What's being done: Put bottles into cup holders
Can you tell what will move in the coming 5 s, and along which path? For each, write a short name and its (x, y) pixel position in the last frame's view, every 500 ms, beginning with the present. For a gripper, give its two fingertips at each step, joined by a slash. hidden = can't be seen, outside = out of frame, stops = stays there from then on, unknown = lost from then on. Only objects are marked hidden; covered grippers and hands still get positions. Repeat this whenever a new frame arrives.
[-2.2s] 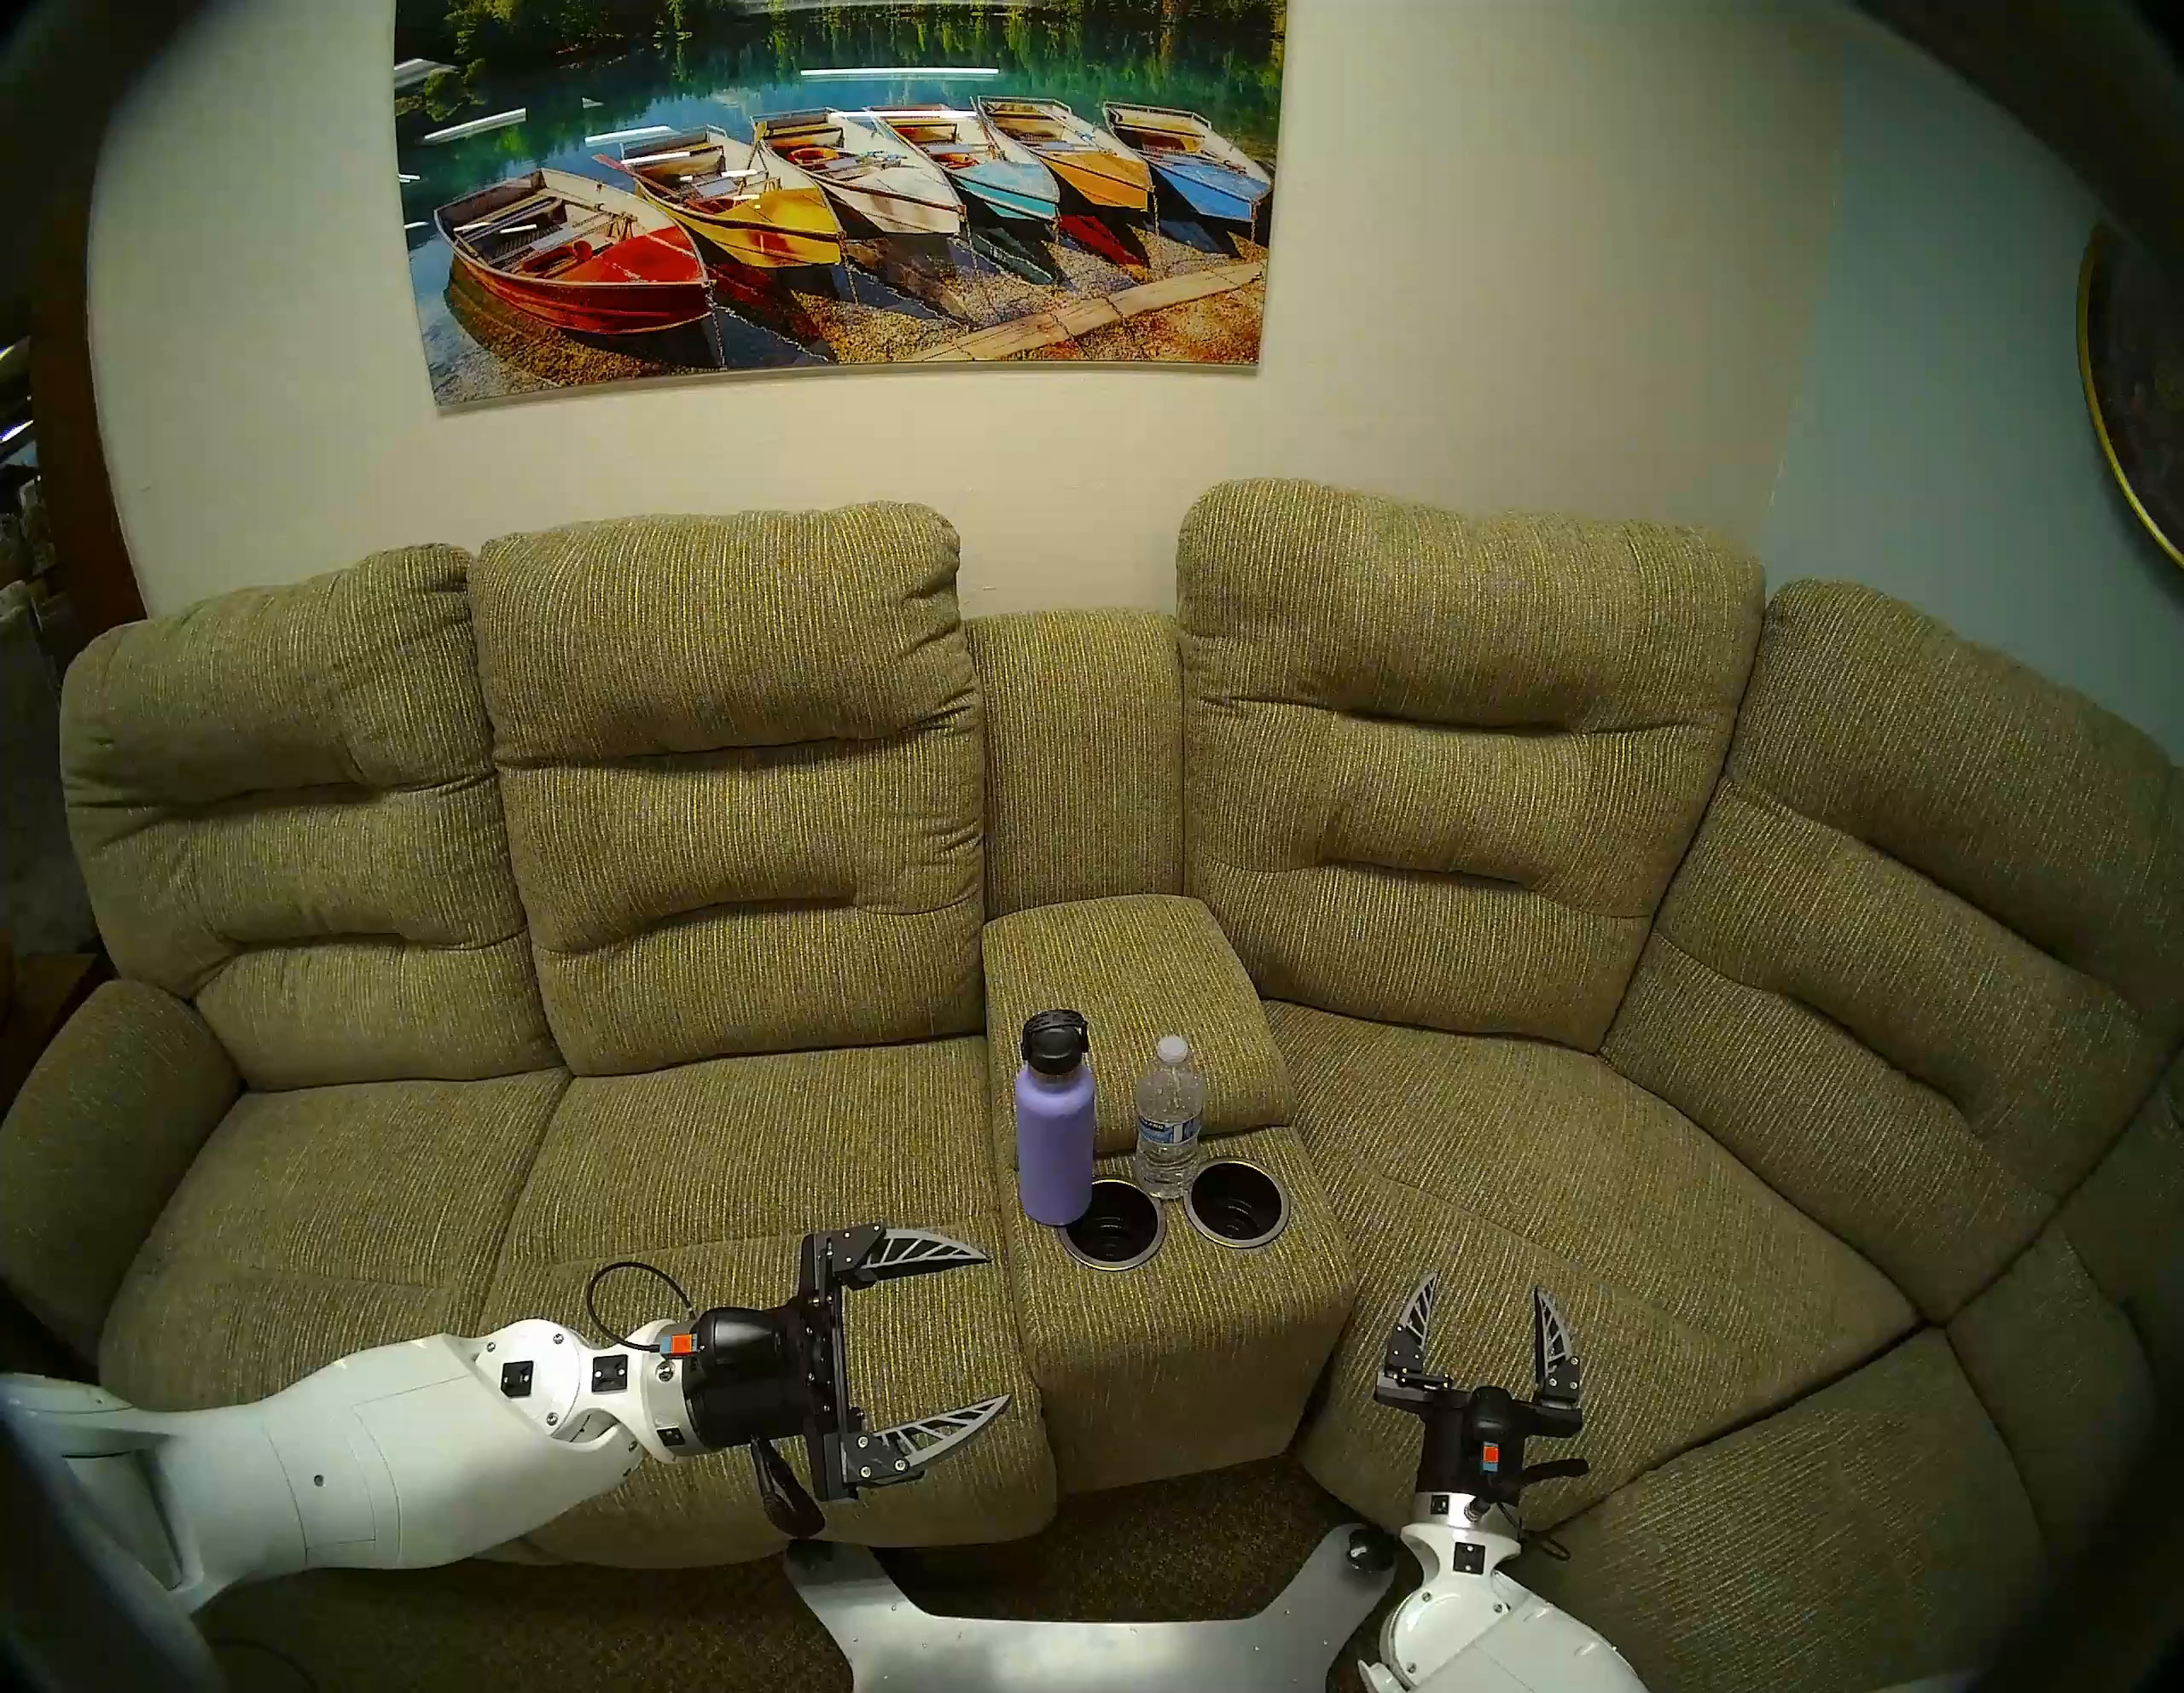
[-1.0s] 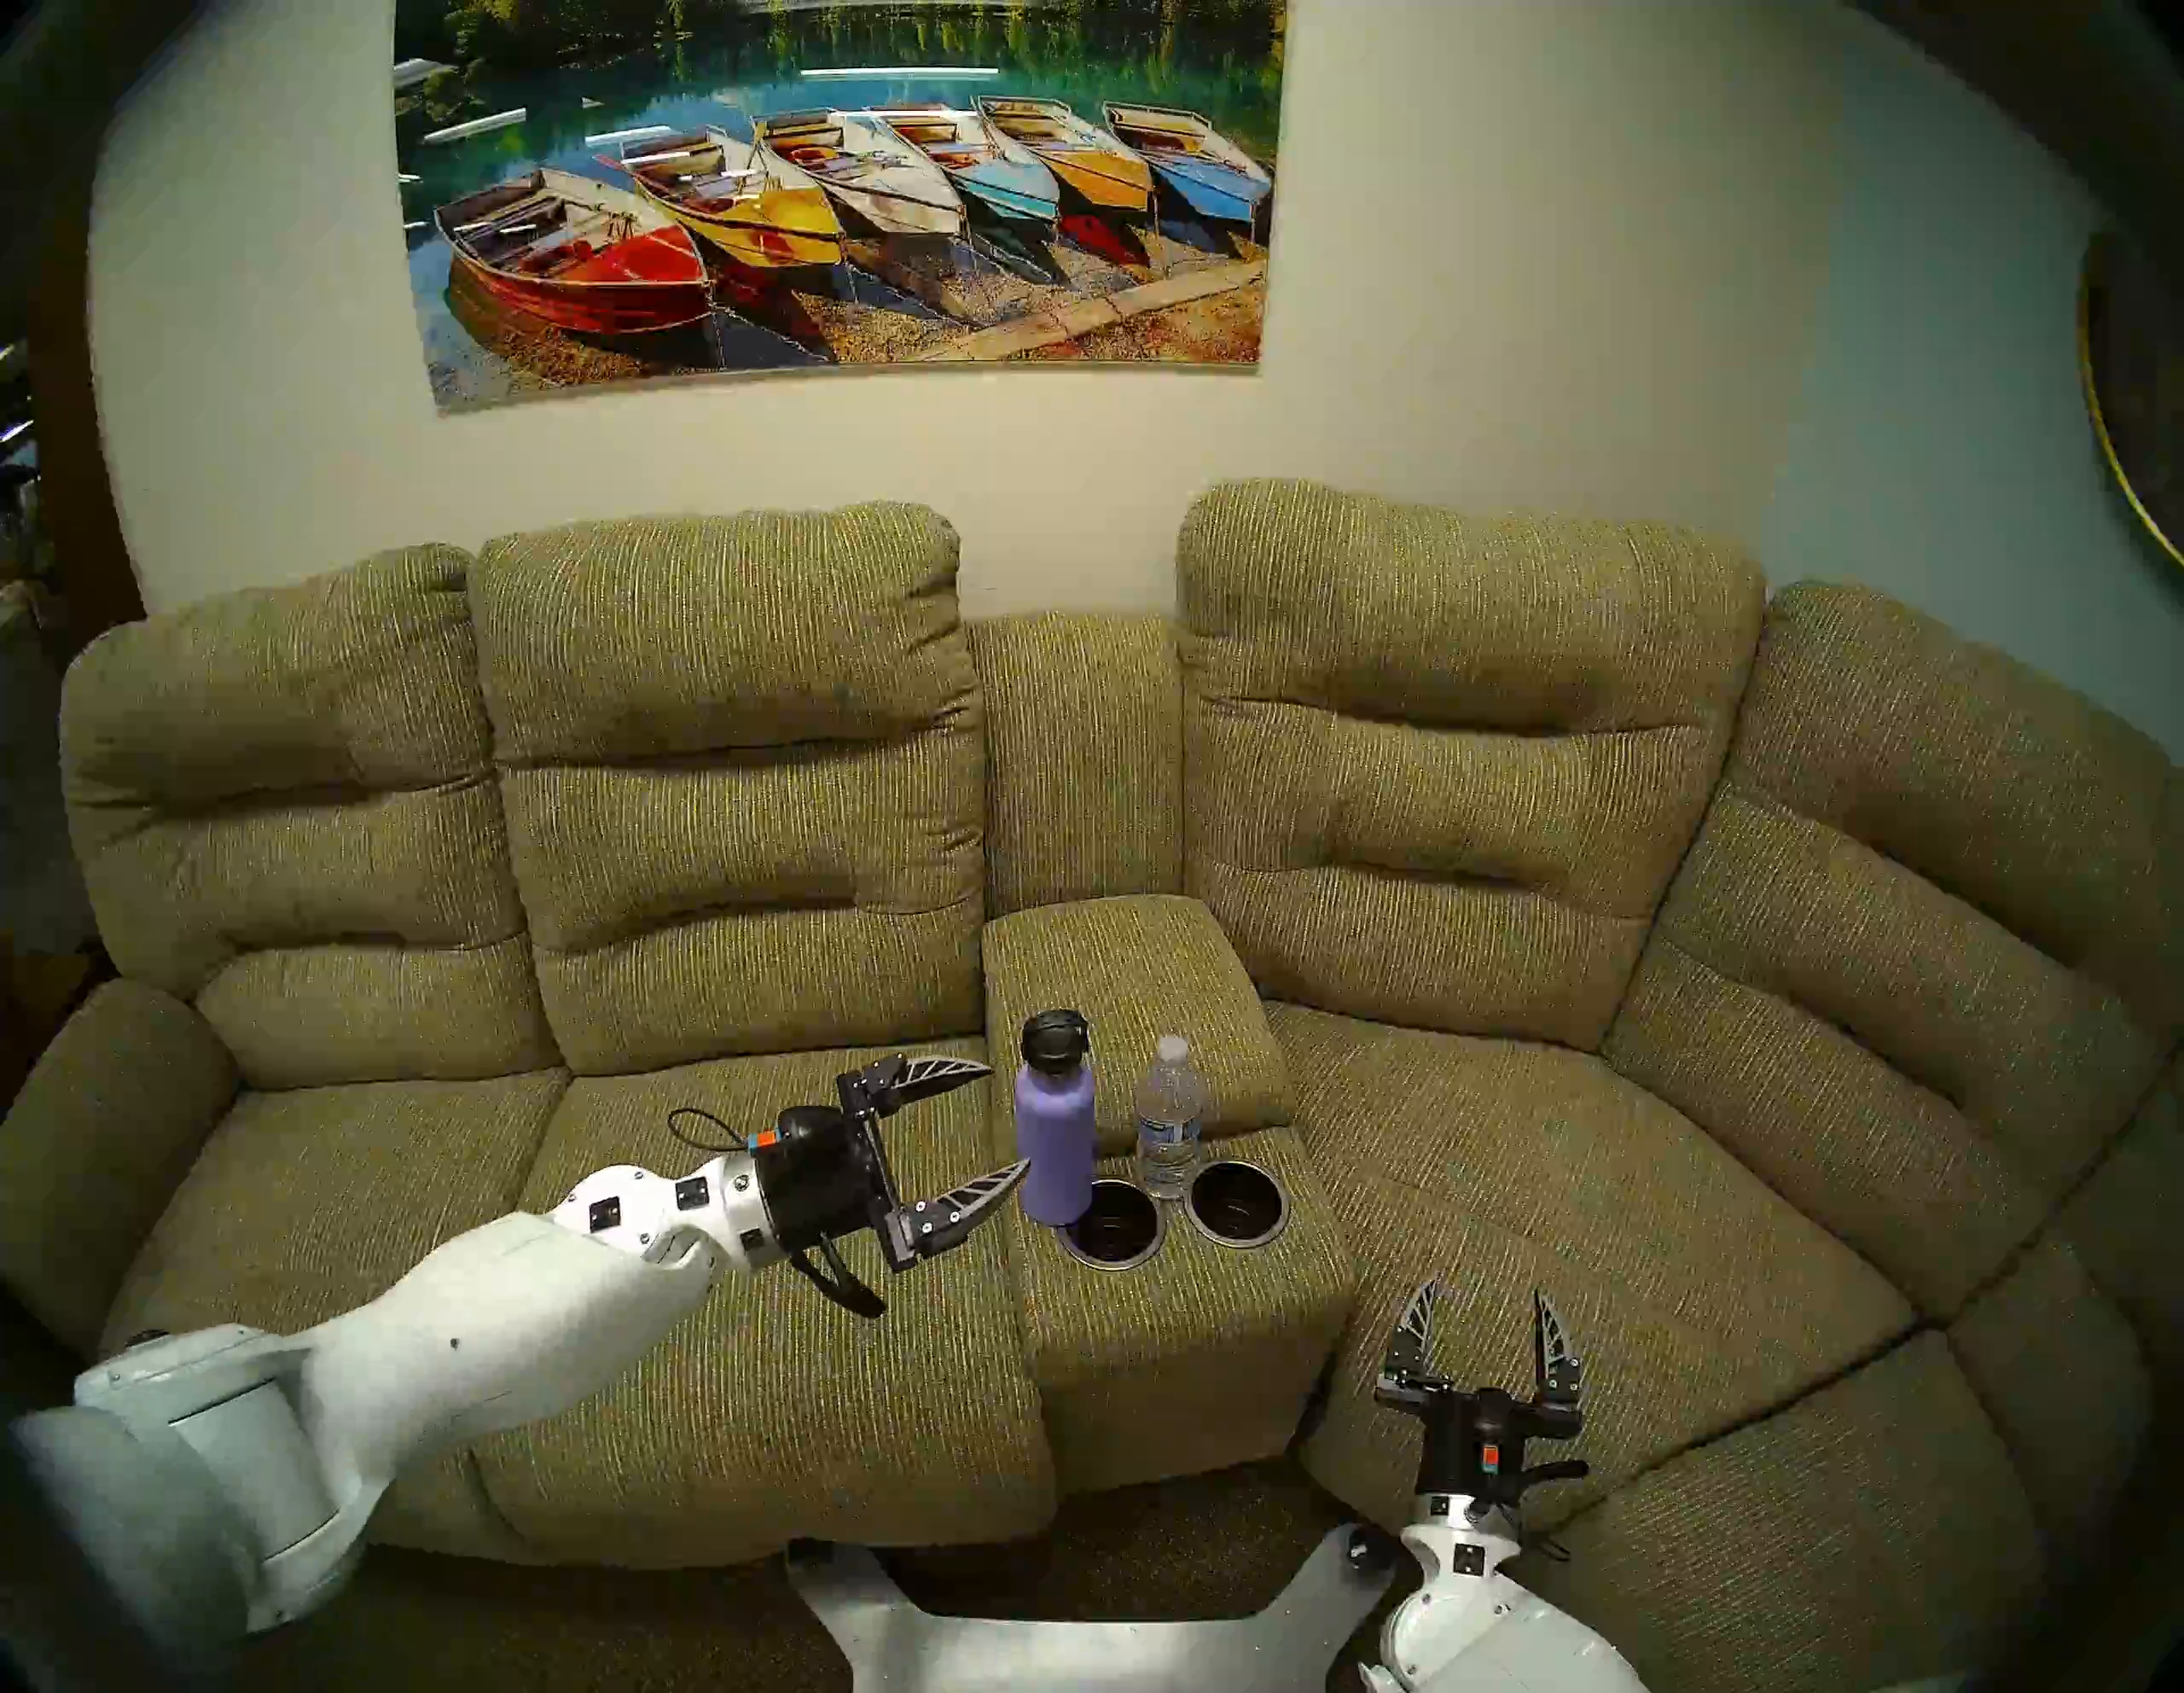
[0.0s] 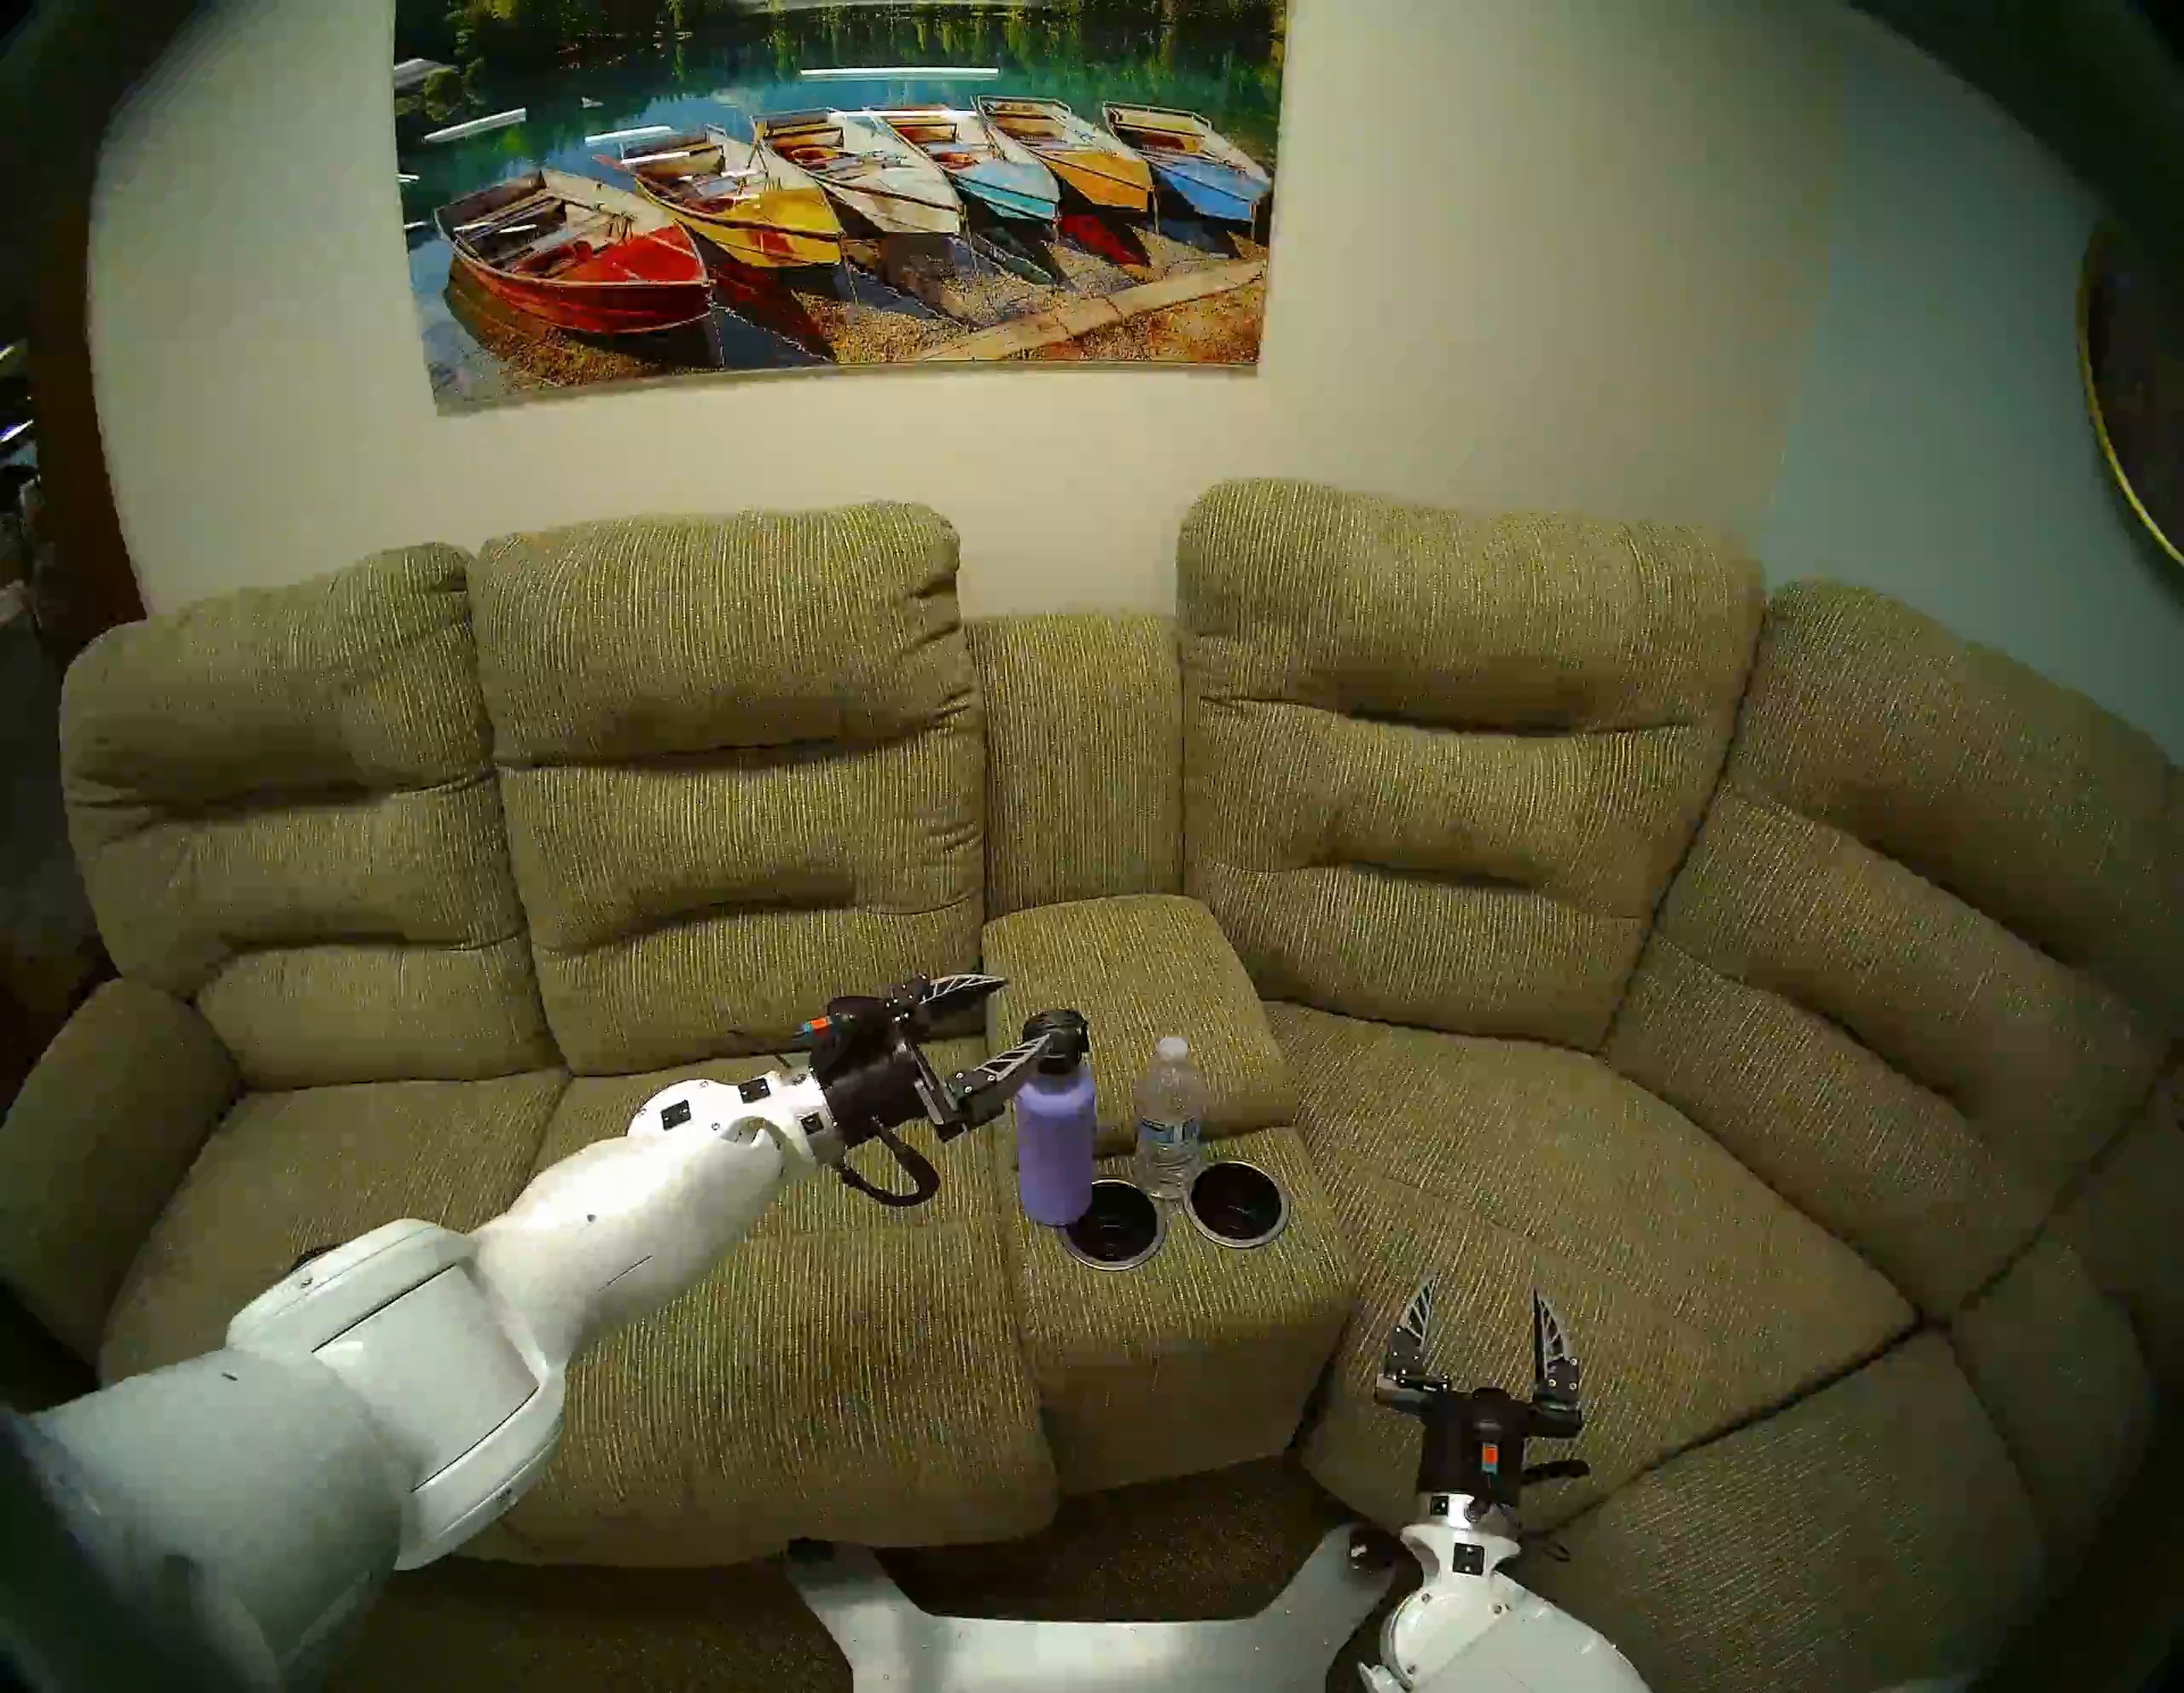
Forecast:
purple bottle with black cap: (1054, 1123) (1054, 1123) (1054, 1123) (1056, 1120) (1058, 1116) (1054, 1121) (1080, 1127) (1104, 1135) (1110, 1146) (1106, 1157) (1107, 1173)
robot's left gripper: (1006, 984)/(1049, 1038) (1027, 1011)/(1070, 1056) (1034, 1044)/(1081, 1085) (1039, 1055)/(1089, 1092) (1034, 1052)/(1083, 1084) (1042, 1061)/(1068, 1079) (1062, 1065)/(1087, 1084) (1089, 1071)/(1115, 1089) (1095, 1083)/(1122, 1101) (1082, 1092)/(1109, 1110) (1058, 1108)/(1085, 1127)

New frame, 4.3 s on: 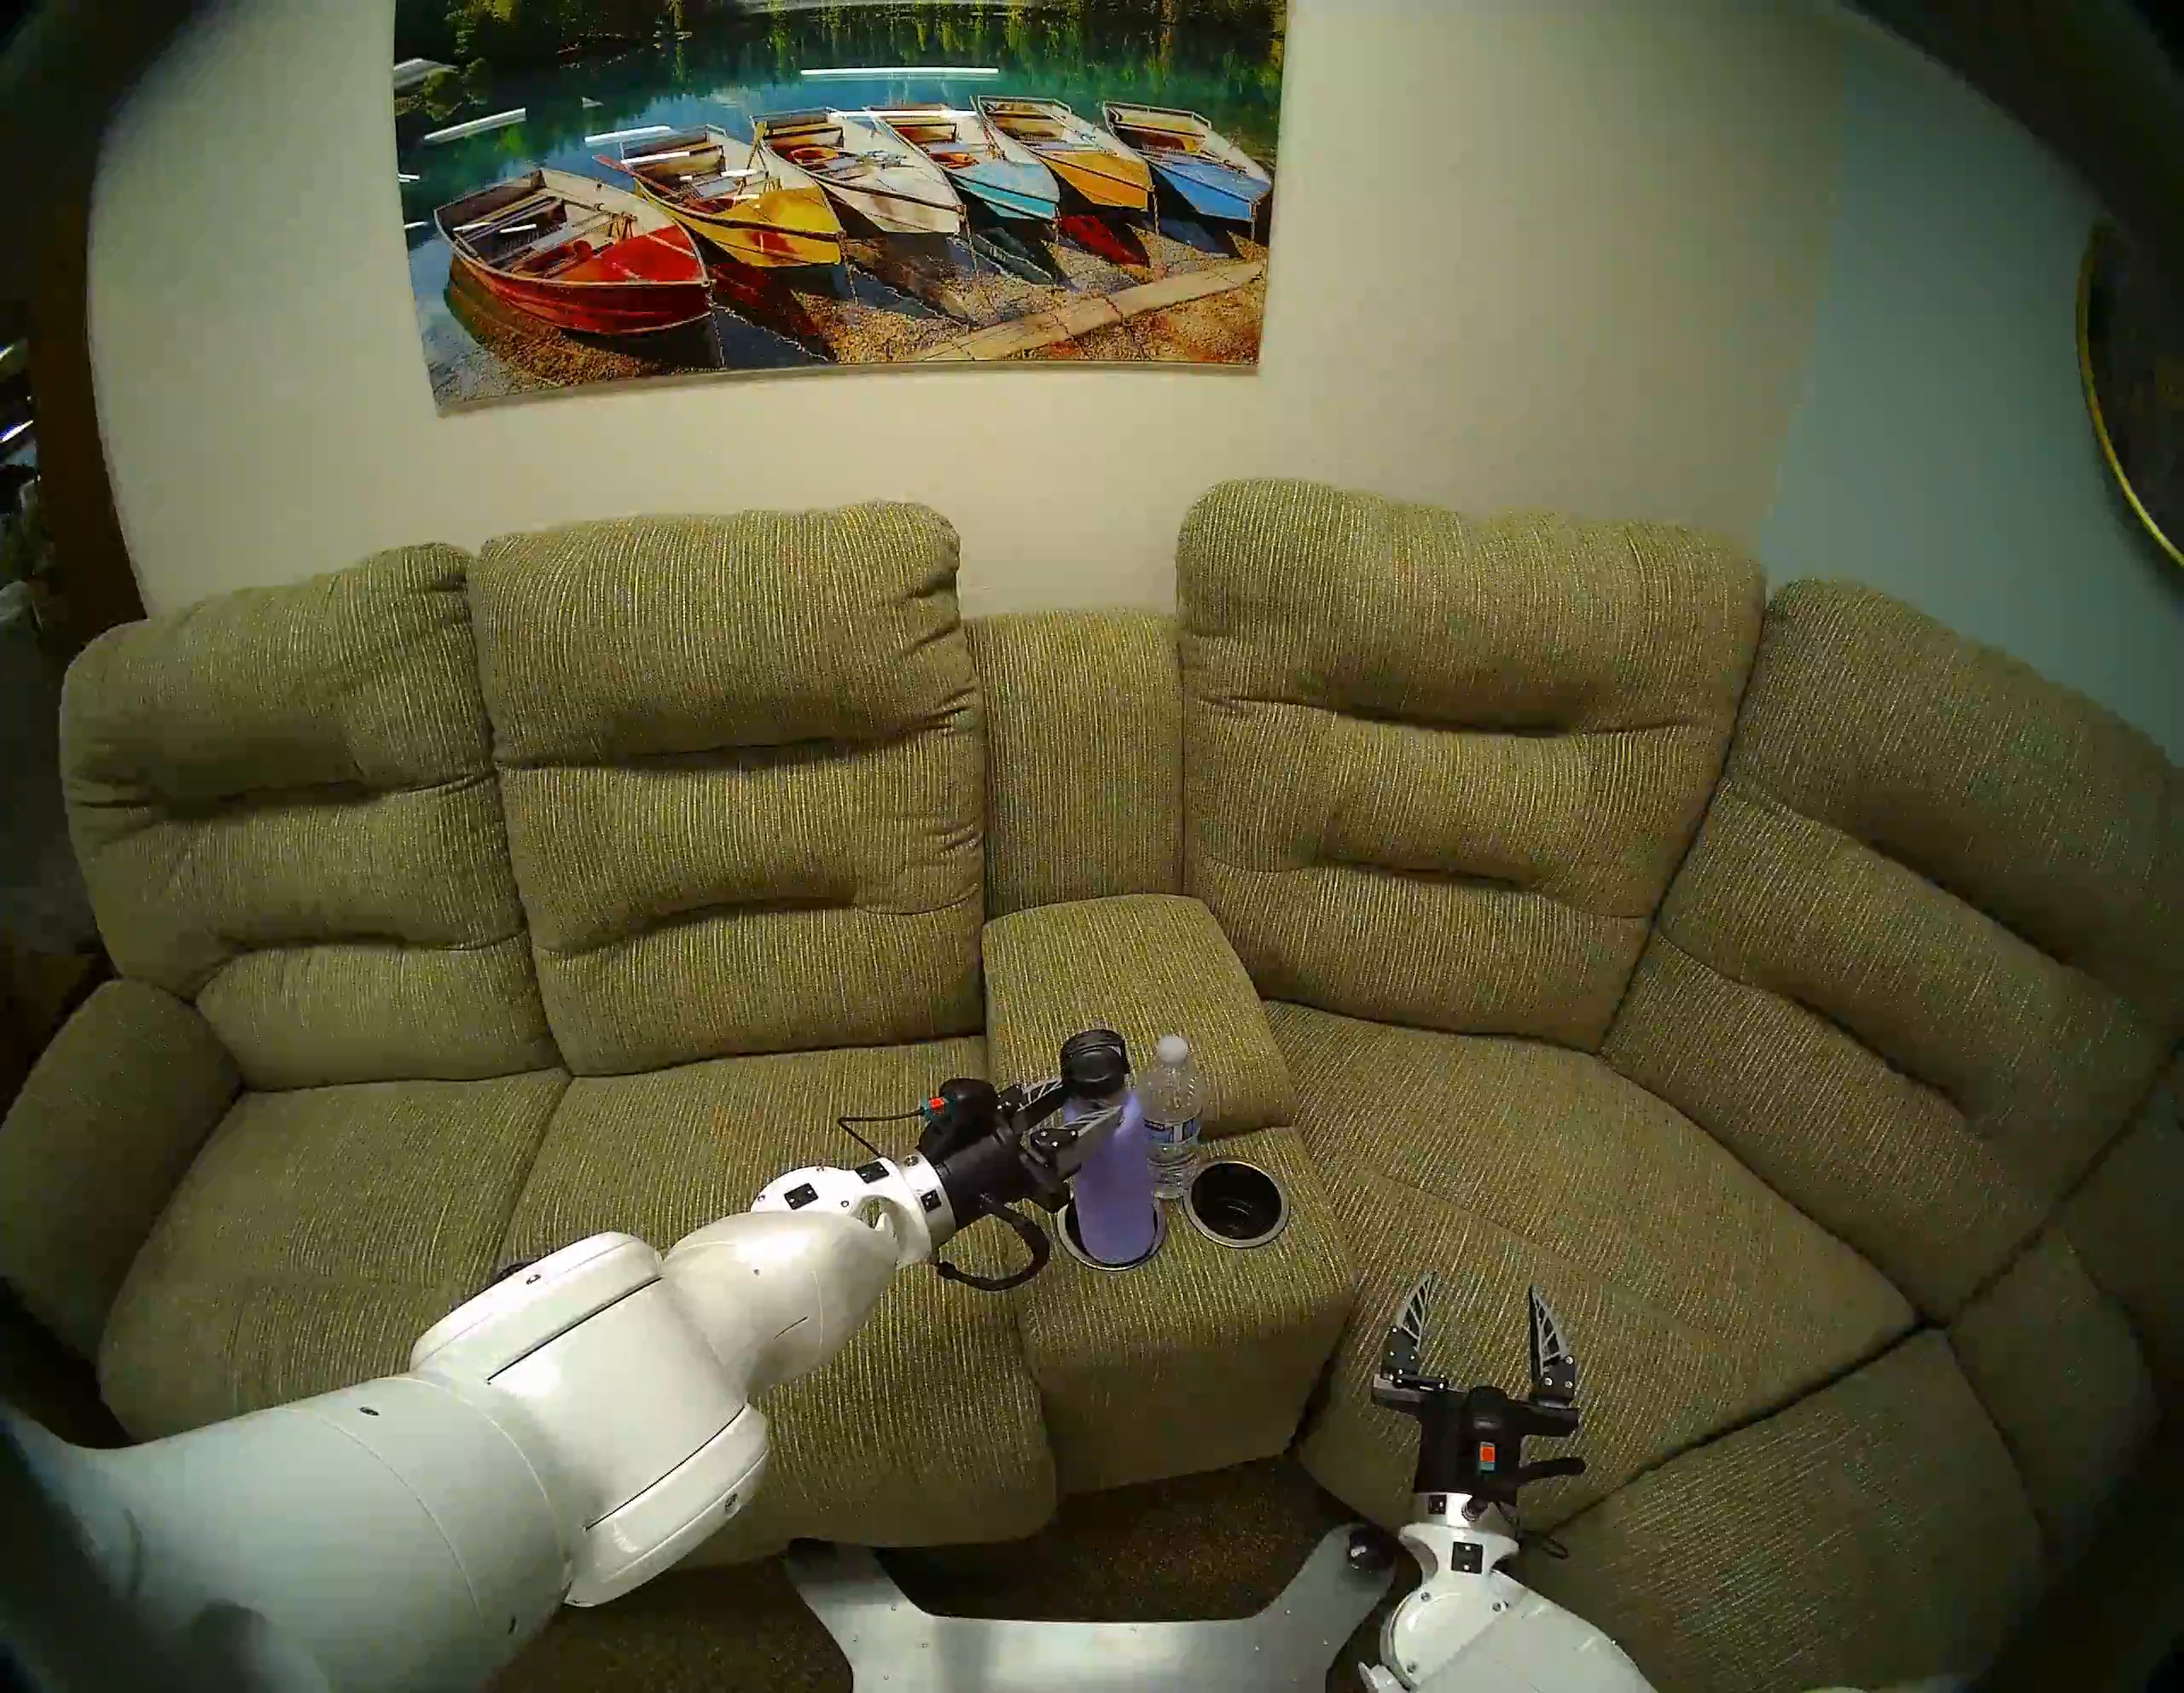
purple bottle with black cap: (1106, 1150) (1107, 1166) (1108, 1183) (1113, 1195) stops
robot's left gripper: (1089, 1088)/(1116, 1107) (1062, 1100)/(1089, 1118) (1078, 1134)/(1104, 1155) (1102, 1152)/(1129, 1175) (1110, 1147)/(1138, 1171) (1090, 1154)/(1140, 1207) (1055, 1151)/(1099, 1227) (1003, 1154)/(1050, 1232) (990, 1211)/(1033, 1299) (979, 1231)/(1020, 1328) (956, 1233)/(997, 1341)
robot's right gripper: (1527, 1289)/(1429, 1272) (1527, 1289)/(1428, 1272) (1527, 1289)/(1428, 1272) (1527, 1289)/(1428, 1272) (1526, 1289)/(1428, 1272) (1527, 1289)/(1428, 1272) (1527, 1289)/(1428, 1272) (1523, 1284)/(1424, 1267) (1402, 1174)/(1305, 1174) (1299, 1084)/(1206, 1088) (1248, 1071)/(1160, 1061)

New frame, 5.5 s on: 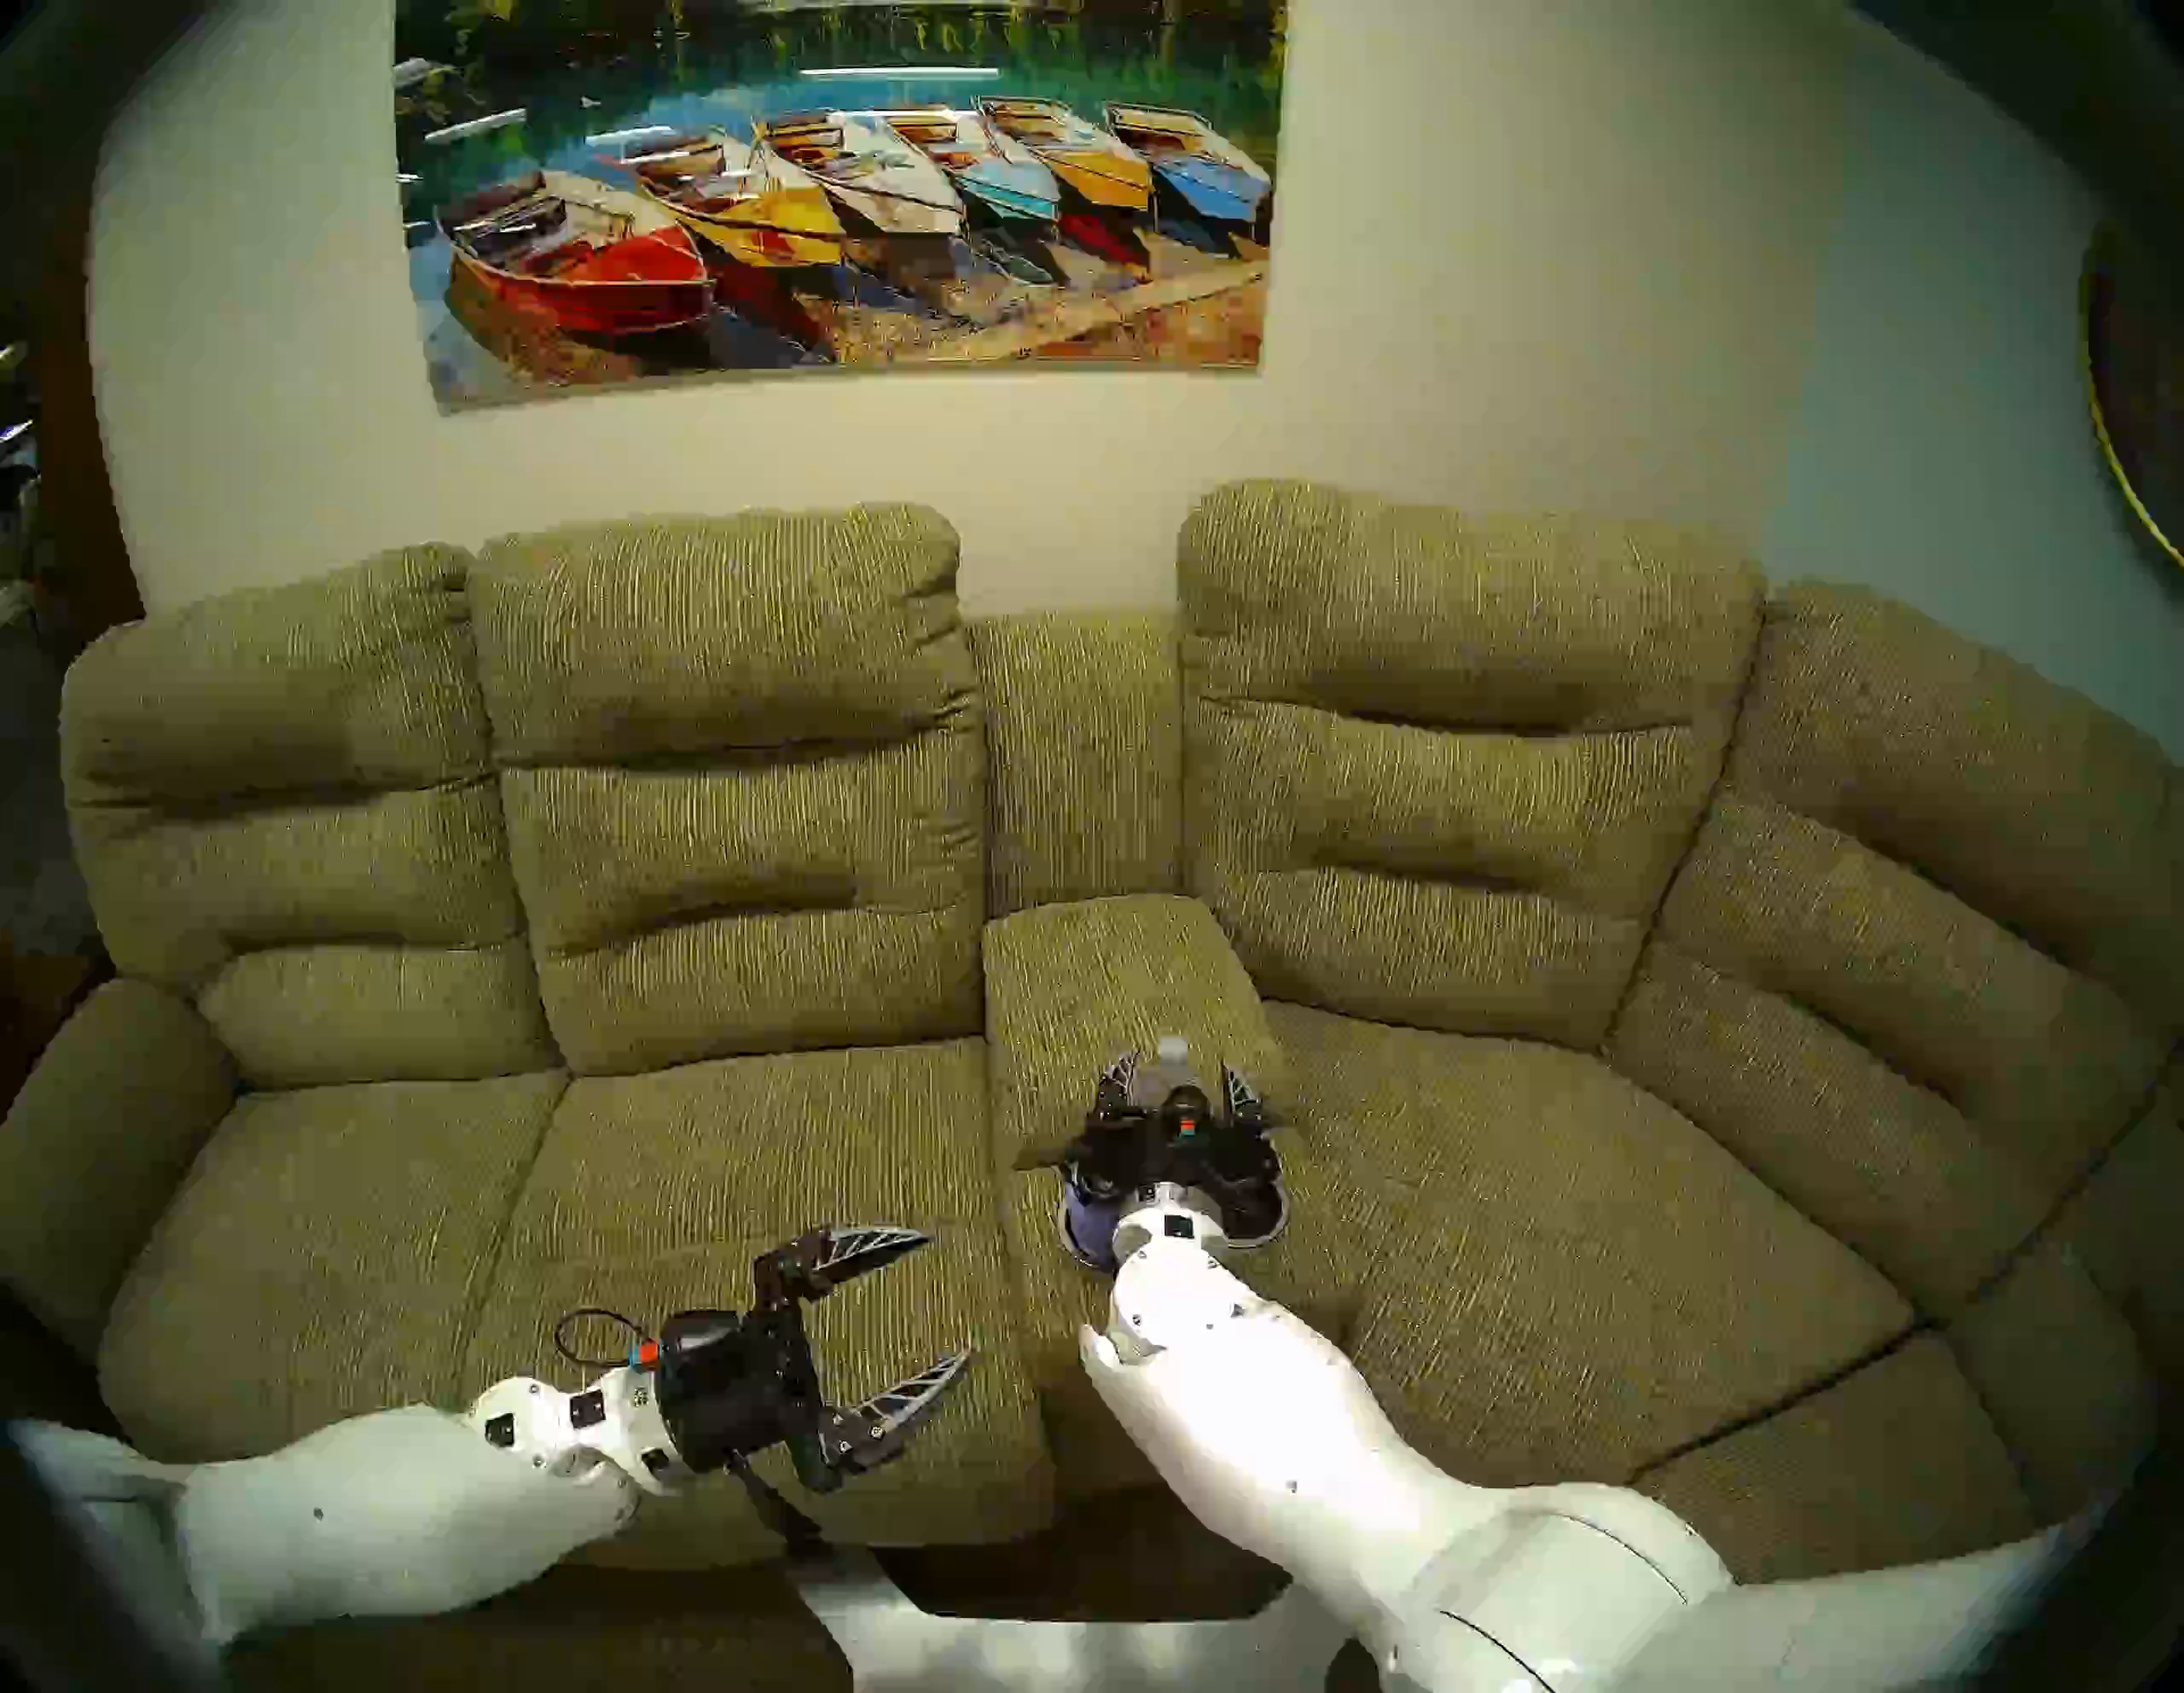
clear plastic water bottle: (1167, 1123) (1167, 1123) (1178, 1115) (1216, 1120) (1280, 1137) (1273, 1150) (1266, 1171) (1259, 1200) (1243, 1191) stops
robot's right gripper: (1218, 1063)/(1133, 1051) (1212, 1069)/(1129, 1059) (1226, 1063)/(1152, 1047) (1249, 1053)/(1216, 1044) (1311, 1077)/(1283, 1068) (1304, 1094)/(1281, 1084) (1296, 1115)/(1274, 1106) (1300, 1161)/(1265, 1148) (1311, 1166)/(1238, 1143) (1389, 1216)/(1298, 1192) (1434, 1246)/(1339, 1228)

